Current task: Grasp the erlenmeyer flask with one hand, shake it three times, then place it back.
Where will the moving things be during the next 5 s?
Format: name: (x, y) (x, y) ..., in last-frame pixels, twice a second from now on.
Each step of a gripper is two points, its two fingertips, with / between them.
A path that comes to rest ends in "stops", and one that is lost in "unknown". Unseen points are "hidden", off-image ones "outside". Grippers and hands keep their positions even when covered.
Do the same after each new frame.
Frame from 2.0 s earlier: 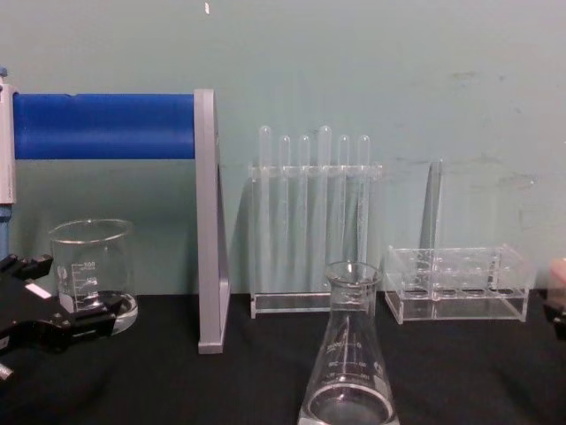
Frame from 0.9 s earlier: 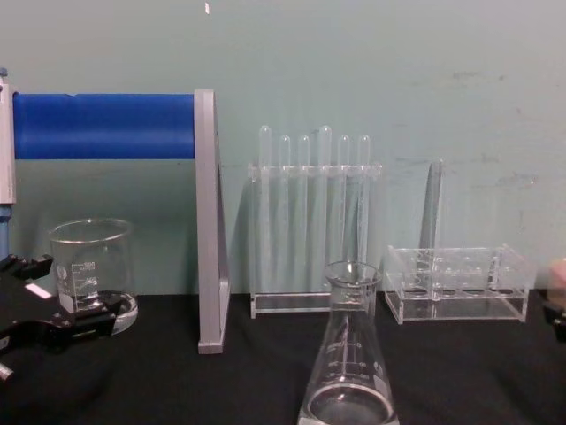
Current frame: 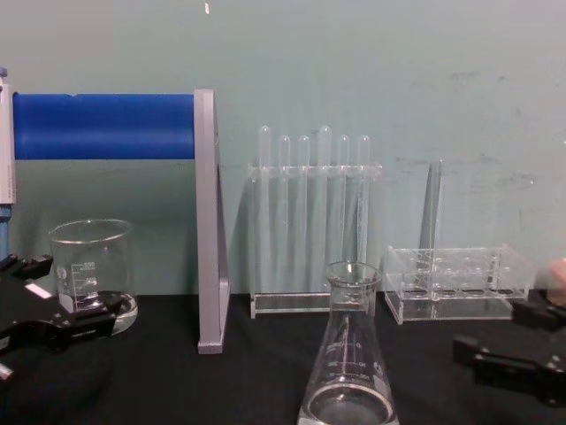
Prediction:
glass erlenmeyer flask: (350, 363) (350, 363) (350, 363) (350, 363) (350, 363) (350, 363) (355, 357) (370, 301) (390, 265) (388, 267) (350, 280)
robot's right gripper: (459, 342)/(517, 306) (383, 333)/(440, 296) (337, 322)/(394, 286) (311, 313)/(369, 278) (306, 309)/(364, 275) (312, 305)/(358, 278) (324, 298)/(350, 283) (343, 226)/(371, 213) (365, 193)/(393, 181) (366, 195)/(394, 184) (330, 199)/(359, 188)

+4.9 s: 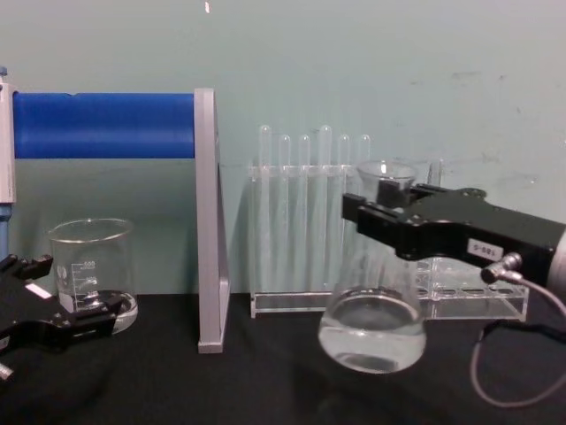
glass erlenmeyer flask: (376, 272) (277, 302) (235, 314) (277, 299) (416, 254) (469, 248) (397, 258) (300, 284) (290, 290) (332, 278) (431, 251)
robot's right gripper: (350, 199)/(378, 188) (246, 212)/(278, 198) (147, 241)/(186, 220) (247, 217)/(279, 202) (392, 189)/(420, 179) (447, 185)/(476, 177) (373, 189)/(402, 180) (272, 204)/(304, 193) (213, 224)/(248, 209) (305, 202)/(335, 190) (418, 181)/(448, 173)

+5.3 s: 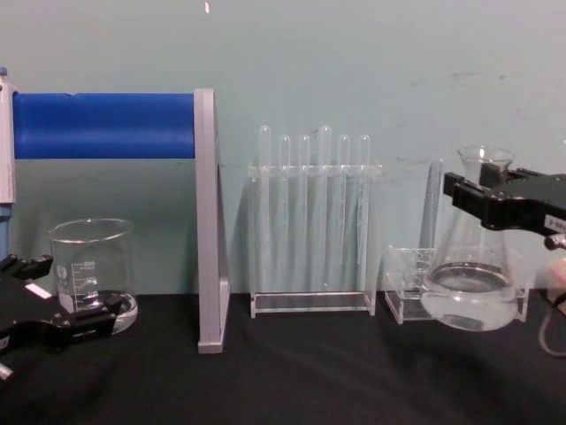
glass erlenmeyer flask: (473, 243) (394, 260) (295, 286) (295, 290) (374, 267) (440, 247) (454, 241) (415, 249) (388, 263) (382, 280) (376, 298)
robot's right gripper: (453, 178)/(483, 170) (414, 182)/(444, 173) (258, 207)/(290, 195) (245, 215)/(278, 201) (349, 196)/(378, 186) (428, 181)/(457, 173) (440, 176)/(470, 169) (390, 181)/(420, 173) (363, 188)/(393, 179) (358, 190)/(387, 181) (352, 215)/(381, 205)

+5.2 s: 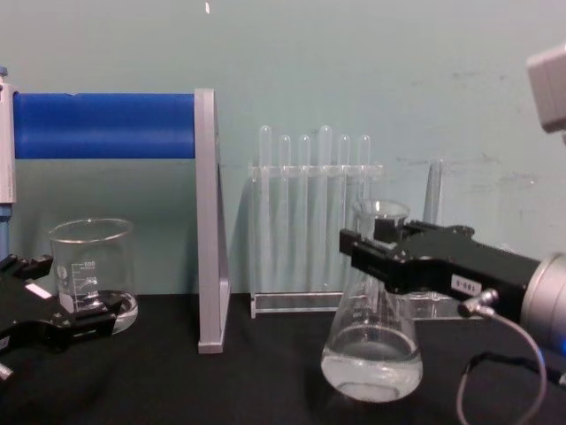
glass erlenmeyer flask: (374, 305) (364, 338) (363, 352) (361, 359) (361, 362) stops
robot's right gripper: (347, 234)/(376, 224) (335, 270)/(364, 257) (332, 286)/(361, 273) (330, 294)/(358, 281) (331, 299)/(359, 287) (331, 303)/(359, 290) (320, 313)/(370, 289) (314, 314)/(377, 285) (334, 330)/(394, 299) (413, 370)/(471, 332) (480, 325)/(545, 296)

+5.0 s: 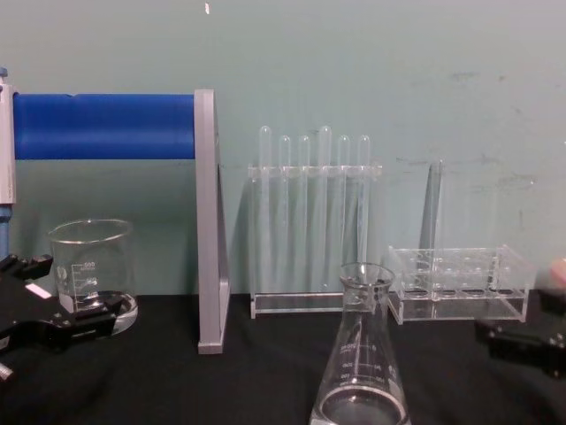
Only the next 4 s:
robot's right gripper: (480, 325)/(545, 296) (476, 286)/(544, 252) (472, 287)/(538, 244) stops

